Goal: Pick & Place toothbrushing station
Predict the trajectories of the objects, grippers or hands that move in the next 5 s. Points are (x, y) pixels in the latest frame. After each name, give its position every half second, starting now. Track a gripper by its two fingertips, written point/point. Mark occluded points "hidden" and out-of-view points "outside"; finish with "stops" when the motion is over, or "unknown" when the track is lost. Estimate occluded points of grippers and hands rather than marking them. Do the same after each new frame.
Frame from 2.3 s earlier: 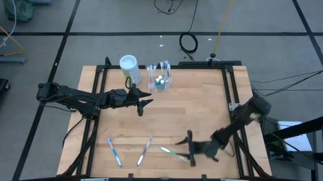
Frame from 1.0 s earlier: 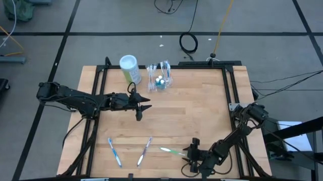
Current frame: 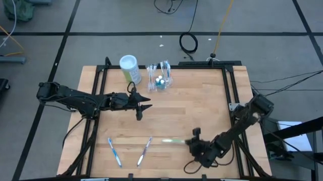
green and white toothbrush: (176, 141) (176, 113) (176, 85) (174, 75) (171, 76) (170, 75) stops
robot's left gripper: (151, 100)/(152, 105) (150, 100)/(152, 105) (150, 95)/(152, 100) (150, 89)/(153, 94) (150, 89)/(153, 94) (150, 89)/(153, 94) (150, 90)/(152, 95) (150, 90)/(152, 95) (150, 91)/(152, 96) (151, 102)/(152, 107) (148, 119)/(148, 124)
robot's right gripper: (186, 142)/(185, 141) (181, 102)/(181, 102) (185, 72)/(184, 72) (182, 73)/(181, 73) (176, 75)/(175, 75) (173, 72)/(171, 70) (169, 78)/(168, 75) (167, 79)/(167, 75) (161, 87)/(162, 82) (165, 97)/(166, 93) (164, 112)/(163, 108)

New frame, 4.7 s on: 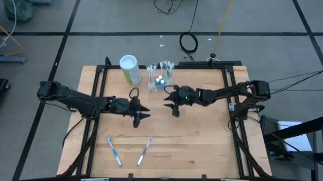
purple and white toothbrush: (144, 152) (144, 152) (144, 152) (144, 153) (144, 153) (145, 141) (147, 115) (149, 89) hidden hidden hidden
robot's left gripper: (150, 110)/(151, 115) (149, 127)/(150, 132) (151, 132)/(153, 136) (150, 132)/(152, 136) (151, 134)/(152, 135) (154, 132)/(154, 132) (155, 113)/(155, 113) (154, 90)/(154, 90) (149, 62)/(149, 62) (148, 63)/(148, 63) (150, 70)/(150, 70)
robot's right gripper: (164, 104)/(164, 100) (164, 114)/(164, 110) (169, 114)/(169, 110) (170, 114)/(169, 110) (170, 114)/(169, 110) (170, 113)/(169, 109) (170, 112)/(169, 108) (170, 112)/(169, 108) (170, 109)/(170, 105) stops

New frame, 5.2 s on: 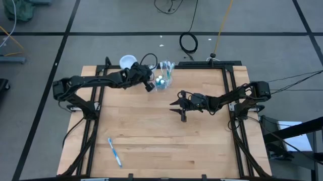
blue and white toothbrush: (115, 153) (115, 153) (115, 153) (115, 153) (115, 153) (115, 153) (115, 152) (113, 151) (121, 142) (145, 125) (159, 118)
robot's left gripper: (151, 75)/(151, 75) (150, 75)/(151, 76) (150, 79)/(152, 83) (122, 111)/(123, 116) (107, 135)/(111, 139) (104, 144)/(109, 146) (103, 144)/(108, 146) (108, 141)/(110, 142) (118, 137)/(118, 137) (143, 115)/(143, 115) (161, 113)/(161, 113)
robot's right gripper: (170, 109)/(170, 104) (170, 109)/(170, 105) (170, 109)/(170, 105) (171, 110)/(171, 106) (171, 110)/(172, 106) (171, 110)/(172, 106) (171, 110)/(172, 106) (171, 110)/(172, 106) (171, 110)/(172, 106) (170, 109)/(170, 105) (169, 117)/(168, 113)

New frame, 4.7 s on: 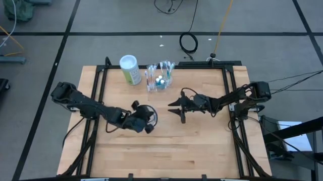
blue and white toothbrush: (154, 119) (161, 117) (163, 116) (161, 116) (161, 116) (162, 103) (165, 87) (170, 74) stops
robot's left gripper: (153, 113)/(153, 113) (162, 113)/(162, 113) (163, 113)/(163, 113) (160, 111)/(160, 112) (159, 114)/(160, 114) (153, 109)/(154, 115) (138, 92)/(140, 98) stops
robot's right gripper: (168, 109)/(168, 105) (168, 116)/(167, 111) (159, 119)/(158, 112) (159, 116)/(159, 113) (159, 114)/(159, 113) (159, 109)/(159, 109) (172, 71)/(173, 70) (173, 68)/(174, 68) (172, 71)/(172, 71) (172, 75)/(173, 74) (172, 76)/(173, 75)

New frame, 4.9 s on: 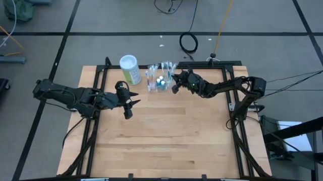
robot's left gripper: (139, 94)/(141, 100) (139, 94)/(141, 100) (139, 94)/(141, 100) (139, 94)/(141, 100) (139, 94)/(141, 99) (140, 93)/(142, 99) (140, 93)/(142, 99) (140, 93)/(142, 99) (140, 93)/(142, 99) (132, 85)/(135, 91) (114, 78)/(117, 83)
robot's right gripper: (172, 75)/(173, 74) (172, 78)/(175, 75) (172, 76)/(175, 73) (173, 80)/(176, 77) (176, 76)/(179, 72) (177, 60)/(180, 57) (174, 64)/(177, 61) (182, 55)/(185, 53) (174, 61)/(177, 58) (177, 61)/(180, 58) (193, 80)/(193, 78)

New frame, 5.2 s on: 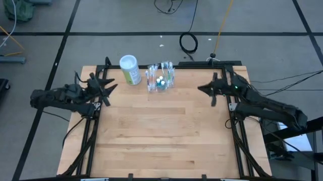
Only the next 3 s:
robot's left gripper: (116, 79)/(118, 84) (120, 83)/(124, 87) (120, 84)/(123, 88) (119, 87)/(122, 92) (120, 89)/(122, 94) stops
robot's right gripper: (198, 87)/(198, 86) (204, 96)/(204, 96) (203, 92)/(203, 92) stops

